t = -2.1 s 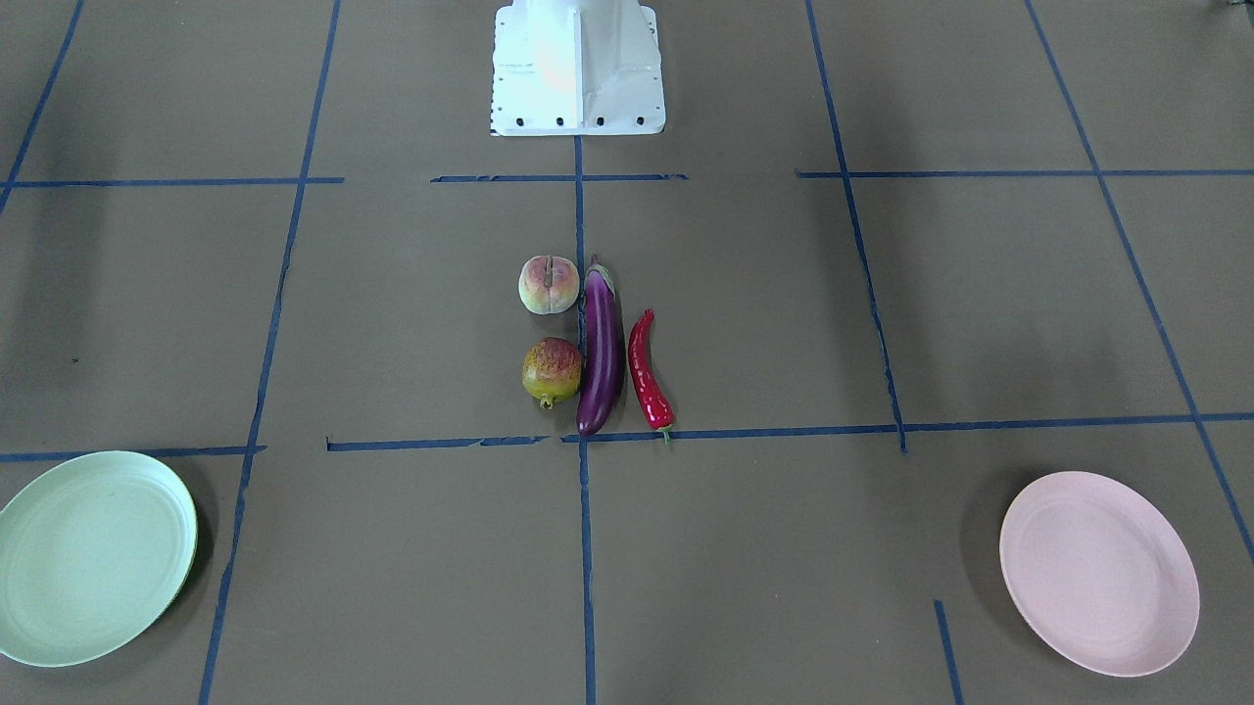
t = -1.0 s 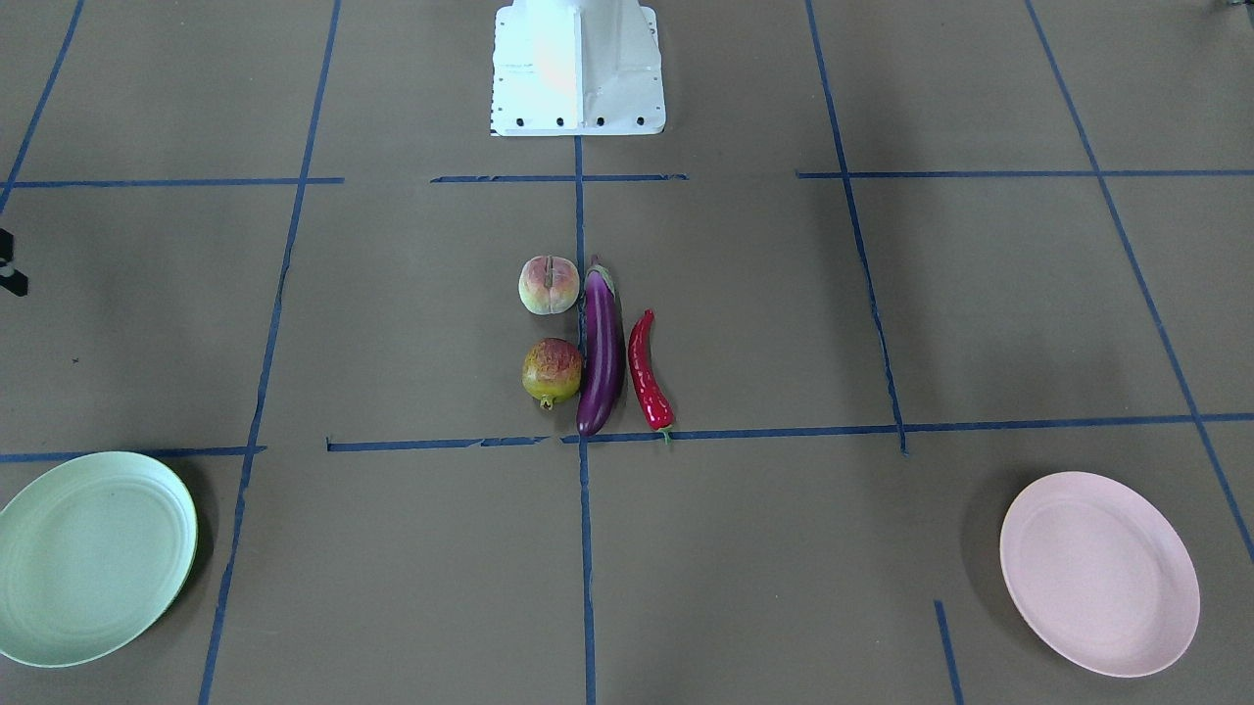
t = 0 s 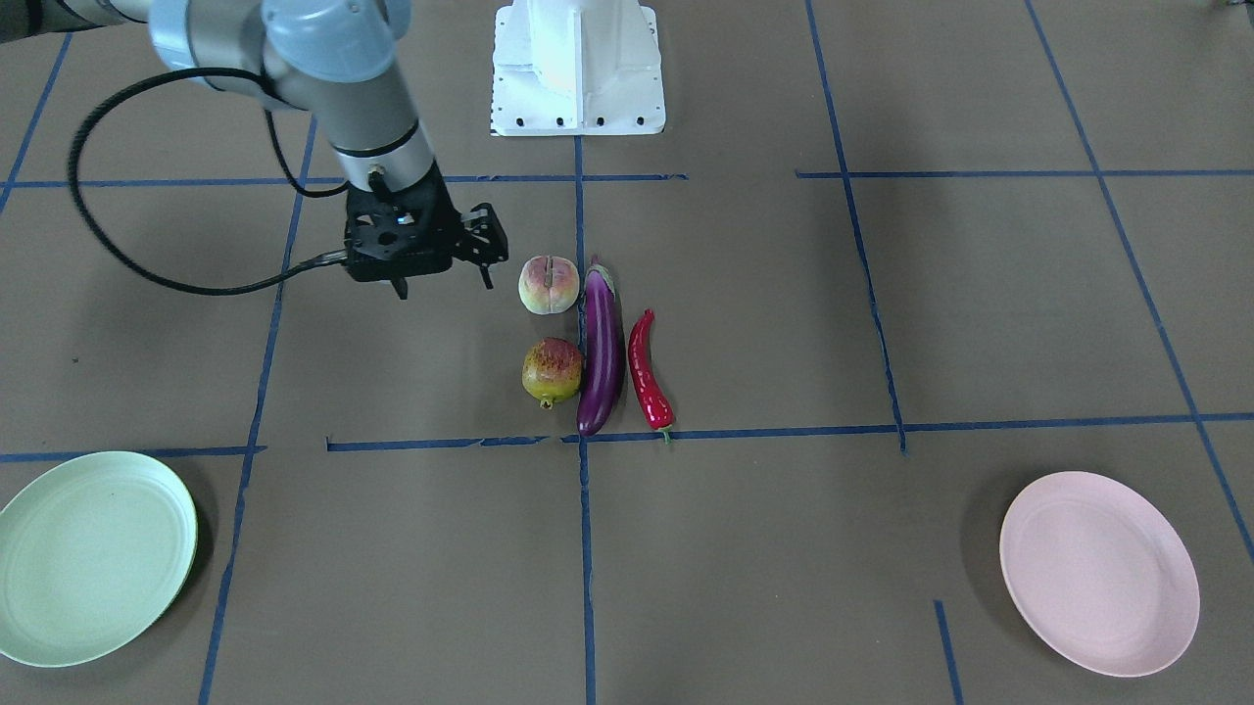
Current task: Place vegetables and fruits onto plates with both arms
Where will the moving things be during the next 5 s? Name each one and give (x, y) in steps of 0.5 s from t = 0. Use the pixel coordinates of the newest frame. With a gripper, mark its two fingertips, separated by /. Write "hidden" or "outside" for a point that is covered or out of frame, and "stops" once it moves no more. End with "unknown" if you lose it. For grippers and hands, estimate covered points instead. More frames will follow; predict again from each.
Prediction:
pale pink peach: (549, 284) (549, 284) (549, 284) (531, 305) (450, 359) (243, 469) (120, 521) (60, 535) (59, 514) stops
robot's left gripper: outside outside outside outside outside outside outside outside outside (1252, 276)/(1171, 258) (968, 305)/(896, 287)
robot's right gripper: (519, 284)/(442, 292) (584, 294)/(514, 296) (581, 295)/(515, 297) (574, 301)/(518, 303) (511, 356)/(445, 361) (290, 465)/(209, 486) (131, 550)/(49, 581) (92, 528)/(13, 558) (108, 513)/(17, 548) (34, 514)/outside outside

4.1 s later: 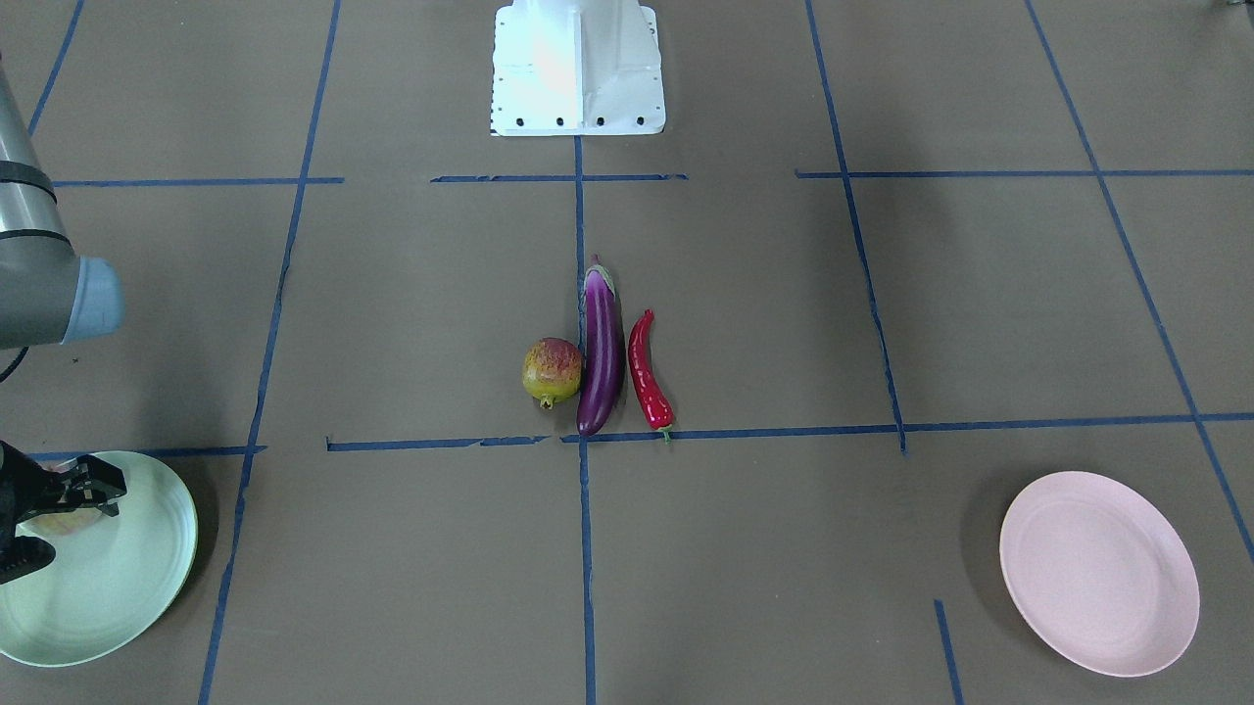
purple eggplant: (600, 349) (600, 349) (600, 349) (600, 349) (600, 349) (600, 349) (633, 362) (688, 383) (796, 440) (981, 545) (1037, 561)
robot's left gripper: outside (1183, 290)/(1104, 270) (911, 302)/(839, 287) (745, 292)/(675, 294) (651, 302)/(584, 310) (637, 301)/(577, 309) (621, 305)/(589, 310) (617, 301)/(596, 305) (772, 378)/(751, 386) (987, 474)/(963, 481) (1121, 530)/(1095, 533)
robot's right gripper: (108, 513)/(14, 549) (1, 503)/outside outside outside outside outside outside stops

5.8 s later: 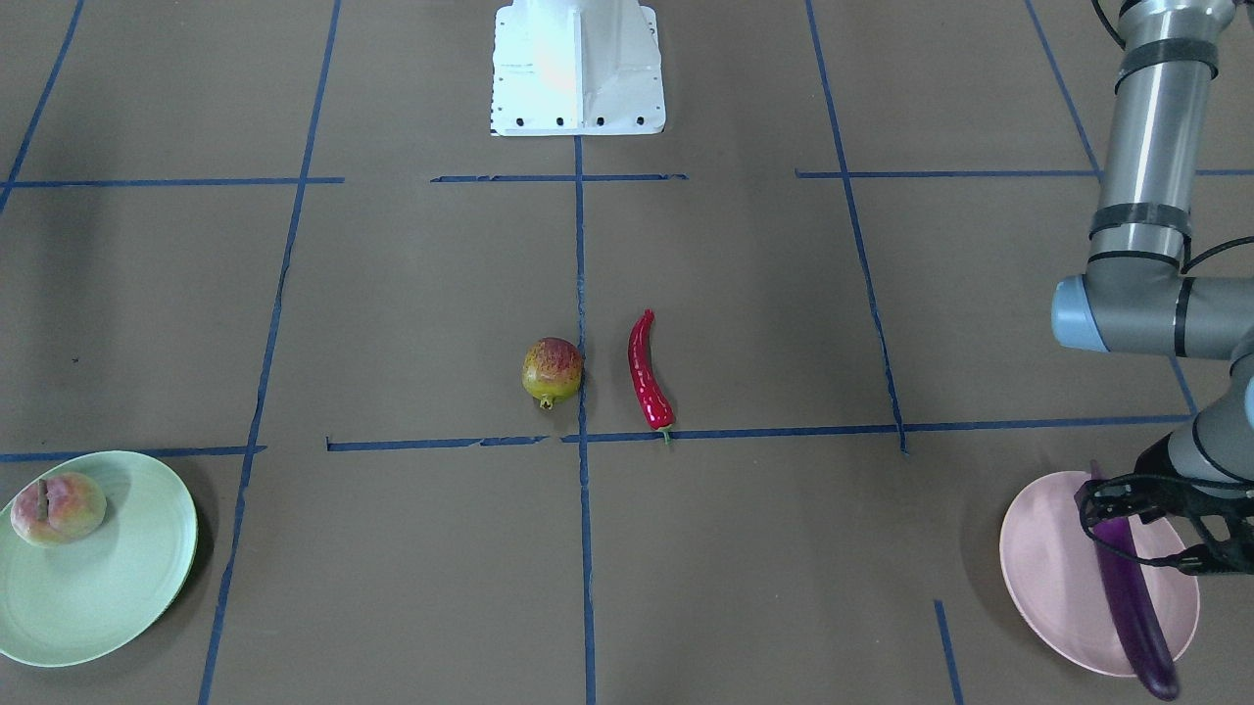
red-green pomegranate: (553, 370) (553, 370) (553, 370) (553, 370) (553, 370) (553, 370) (539, 379) (517, 395) (420, 437) (208, 519) (141, 547)
robot's left gripper: (1199, 499)/(1122, 496) (1251, 438)/(1170, 430) (1240, 349)/(1158, 342) (1237, 340)/(1154, 334) (1236, 339)/(1154, 333) (1235, 339)/(1153, 332) (1233, 339)/(1152, 333) (1231, 340)/(1149, 333) (1224, 340)/(1143, 333) stops
robot's right gripper: outside (76, 308)/outside (323, 316)/(240, 344) (523, 342)/(445, 357) (585, 349)/(512, 350) (581, 361)/(511, 360) (591, 374)/(522, 375) (577, 376)/(522, 380) (474, 435)/(410, 446) (229, 507)/(157, 538) (179, 530)/(110, 564)

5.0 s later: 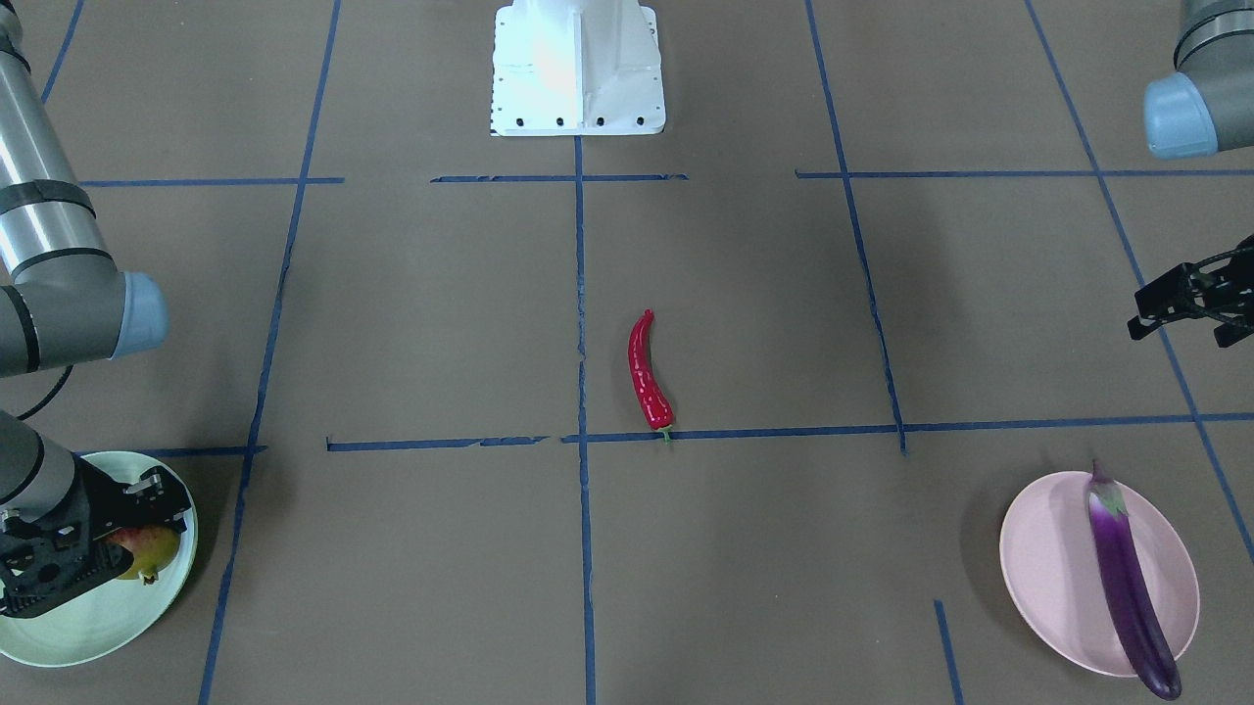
red chili pepper: (647, 374) (647, 374) (647, 374) (647, 374) (647, 374) (648, 375) (655, 381) (663, 388) (750, 426) (966, 515) (1040, 548)
robot's left gripper: (1215, 340)/(1135, 333) (1205, 341)/(1125, 333) (1100, 353)/(1024, 340) (900, 342)/(829, 343) (755, 337)/(687, 348) (689, 350)/(624, 368) (664, 363)/(616, 378) (652, 376)/(635, 381) (776, 435)/(758, 440) (986, 516)/(967, 520) (1094, 550)/(1065, 552)
robot's right gripper: (178, 530)/(110, 564) (175, 528)/(87, 571) (27, 512)/outside outside outside outside stops

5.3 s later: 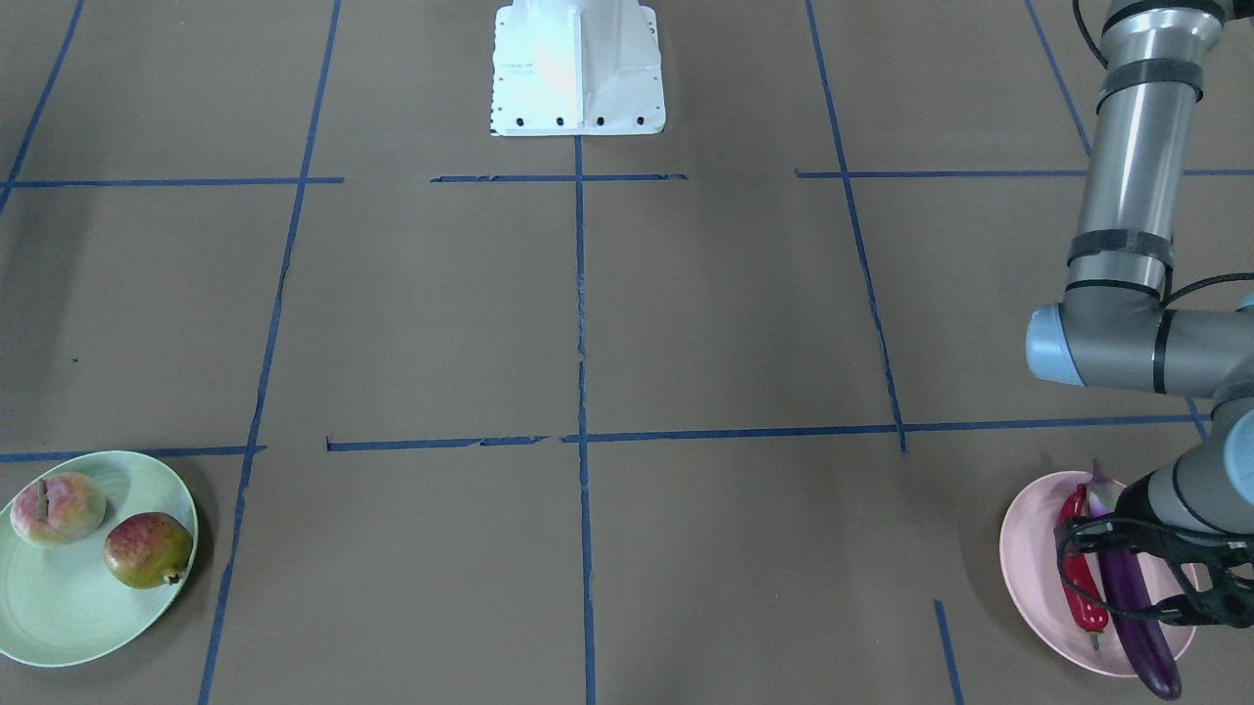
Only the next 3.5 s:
robot's left gripper: (1127, 547)/(1072, 549) outside/(1204, 479) outside outside outside stops

